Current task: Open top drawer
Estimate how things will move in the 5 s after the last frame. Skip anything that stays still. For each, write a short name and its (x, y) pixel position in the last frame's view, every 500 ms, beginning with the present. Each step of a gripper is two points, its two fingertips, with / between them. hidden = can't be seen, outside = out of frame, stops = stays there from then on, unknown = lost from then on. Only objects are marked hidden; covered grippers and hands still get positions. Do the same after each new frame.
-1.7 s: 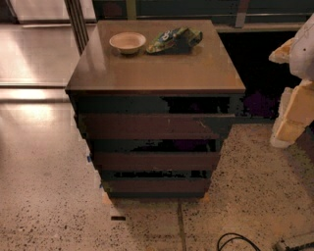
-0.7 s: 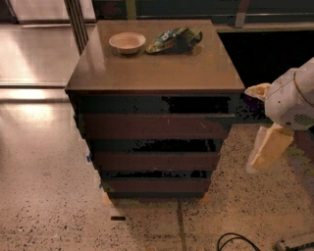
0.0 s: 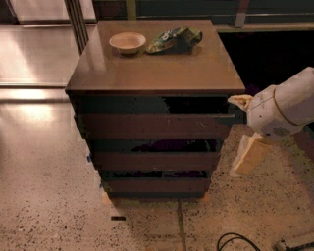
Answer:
robot gripper: (228, 100)/(233, 175) (216, 97)/(220, 170) (202, 96)/(207, 164) (190, 98)/(196, 163) (184, 105)/(189, 168) (184, 106)/(189, 164) (184, 106)/(189, 160) (182, 105)/(188, 158) (177, 105)/(185, 154) (173, 106)/(182, 152) (172, 108)/(181, 154)

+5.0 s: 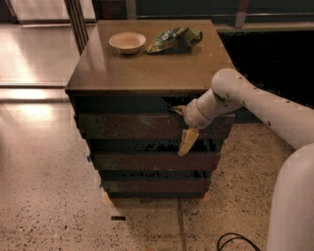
dark top drawer: (155, 126) (155, 128) (155, 130) (155, 131) (155, 133) (155, 134) (155, 134) (154, 138) stops
robot gripper: (172, 108)/(181, 154) (172, 111)/(181, 157) (173, 113)/(182, 159) (172, 114)/(181, 160) (170, 117)/(181, 163) (170, 118)/(180, 165) (170, 120)/(180, 167) (171, 126)/(181, 177) (172, 131)/(183, 187) (173, 134)/(185, 191) (171, 125)/(184, 181)

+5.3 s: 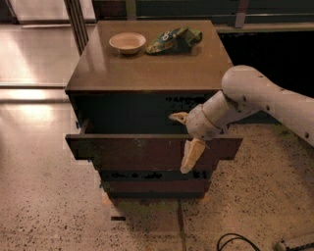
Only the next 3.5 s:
dark top drawer: (154, 140) (154, 140) (154, 141) (154, 148) (154, 151) (154, 153) (154, 155) (154, 156)
robot gripper: (169, 117)/(184, 171) (168, 128)/(181, 180) (168, 132)/(182, 184) (173, 140)/(188, 192) (174, 146)/(189, 200) (172, 151)/(188, 206) (170, 157)/(188, 213) (171, 157)/(187, 217)

